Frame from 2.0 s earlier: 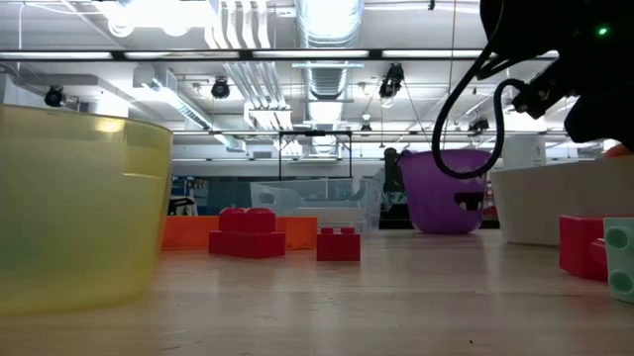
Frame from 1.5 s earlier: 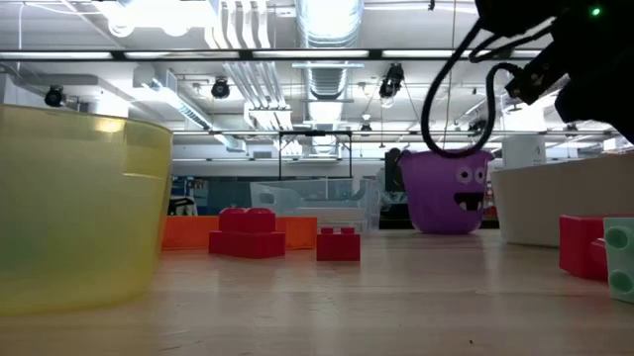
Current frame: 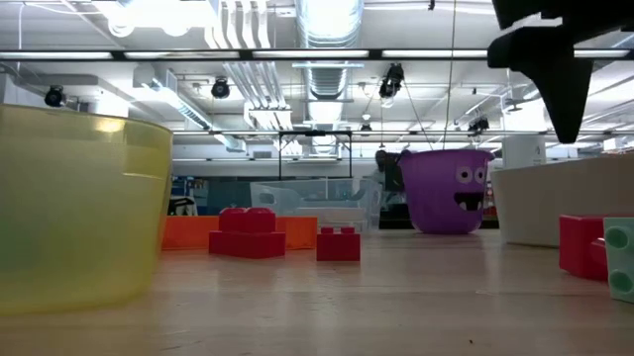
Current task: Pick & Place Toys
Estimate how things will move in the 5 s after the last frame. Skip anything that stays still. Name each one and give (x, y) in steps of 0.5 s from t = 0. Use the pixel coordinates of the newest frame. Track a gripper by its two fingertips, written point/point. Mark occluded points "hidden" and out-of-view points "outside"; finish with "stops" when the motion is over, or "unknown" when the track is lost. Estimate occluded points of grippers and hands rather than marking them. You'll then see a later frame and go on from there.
amber rounded toy block: hidden hidden hidden hidden (496, 162) (388, 74) (323, 22) (321, 23) (318, 25) (318, 26) (310, 31)
robot's left gripper: outside outside outside outside outside (240, 6)/outside (278, 23)/outside (304, 52)/(324, 2) (310, 41)/(321, 13) (312, 36)/(318, 22) (305, 41)/(311, 27)
robot's right gripper: outside/(573, 143) outside/(580, 195) outside/(597, 246) outside/(607, 244) (490, 168)/(472, 160) (334, 26)/(337, 26) (319, 37)/(323, 35) (317, 37)/(321, 34) (312, 34)/(316, 31) (311, 32)/(316, 29) (304, 29)/(317, 31)

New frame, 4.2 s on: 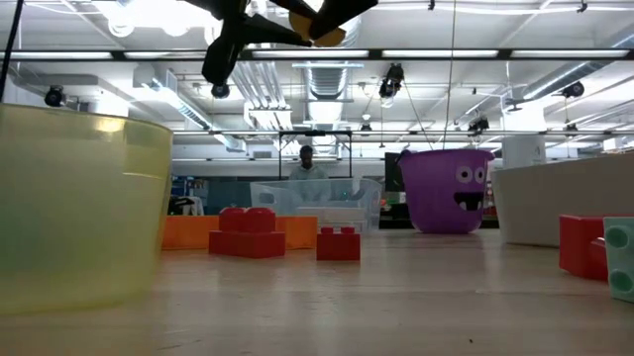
amber rounded toy block: (317, 26) (318, 26) (275, 39) (177, 51) (67, 50) (30, 94) hidden hidden hidden hidden hidden
robot's left gripper: (312, 37)/(317, 23) (312, 37)/(318, 23) (280, 53)/(286, 39) (188, 72)/(191, 57) (68, 71)/(67, 51) (12, 131)/(9, 112) outside (47, 184)/(45, 167) (34, 219)/(32, 207) (37, 227)/(34, 218) (38, 230)/(31, 210)
robot's right gripper: (313, 34)/(317, 31) (303, 26)/(311, 26) (302, 27)/(323, 35) (310, 26)/(340, 47) (341, 92)/(374, 104) (347, 102)/(378, 110) (352, 111)/(380, 116) (353, 112)/(380, 116) stops

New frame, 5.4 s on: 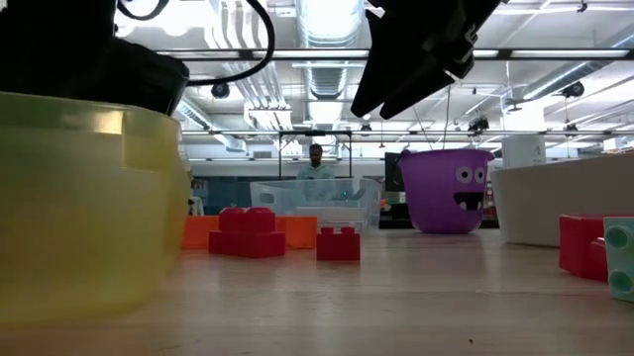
robot's left gripper: (25, 219)/(16, 171) (57, 138)/(54, 107) (74, 152)/(92, 159) (48, 183)/(43, 190) (40, 206)/(51, 220) (22, 228)/(39, 236) (35, 233)/(43, 236) (39, 233)/(42, 235) (62, 220)/(65, 221) (102, 163)/(106, 156) (88, 56)/(84, 26)

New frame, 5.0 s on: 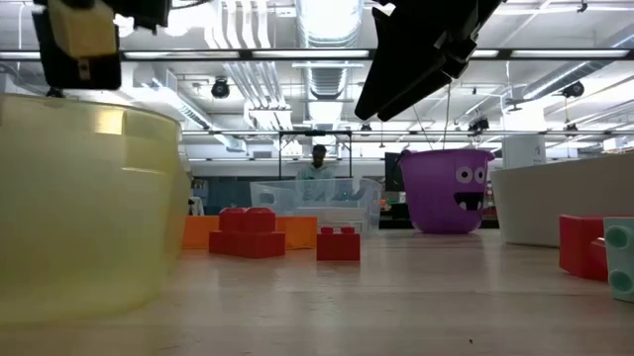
yellow toy block: (82, 27) (38, 65) hidden hidden hidden hidden hidden hidden hidden hidden hidden
robot's left gripper: (88, 56)/(84, 26) (37, 89)/(35, 59) (53, 119)/(45, 100) outside outside outside outside outside outside outside (29, 85)/outside

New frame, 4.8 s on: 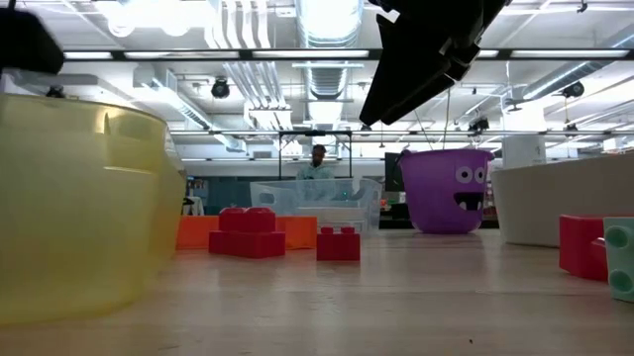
long orange toy block: (196, 232) (196, 232) (196, 232) (196, 232) (196, 232) (196, 232) (196, 232) (197, 229) (208, 213) (213, 187) (192, 128)
robot's left gripper: outside (174, 122)/(178, 101) (201, 184)/(200, 178) (215, 205)/(205, 199) (222, 216)/(215, 213) (218, 218)/(213, 215) (213, 243)/(206, 246) (210, 241)/(207, 242) (221, 224)/(220, 224) (218, 203)/(216, 203) (207, 147)/(207, 144)
robot's right gripper: (364, 124)/(384, 124) (366, 126)/(385, 126) (365, 103)/(385, 108) (368, 106)/(385, 109) stops

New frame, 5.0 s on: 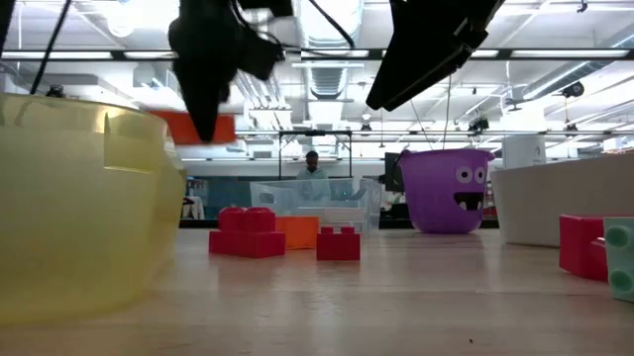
long orange toy block: (192, 128) (109, 38) hidden hidden hidden hidden hidden hidden hidden hidden hidden
robot's left gripper: (207, 147)/(207, 144) (145, 72)/(145, 58) (22, 26)/outside outside outside outside outside outside outside (142, 140)/(164, 115) (194, 147)/(210, 131)
robot's right gripper: (371, 109)/(385, 110) (370, 108)/(385, 110) (369, 106)/(385, 109) (380, 99)/(396, 108) (381, 96)/(394, 105) (379, 94)/(392, 104) (377, 92)/(391, 103) (376, 91)/(390, 103) (376, 91)/(390, 103) (366, 55)/(388, 83) (409, 122)/(420, 128)

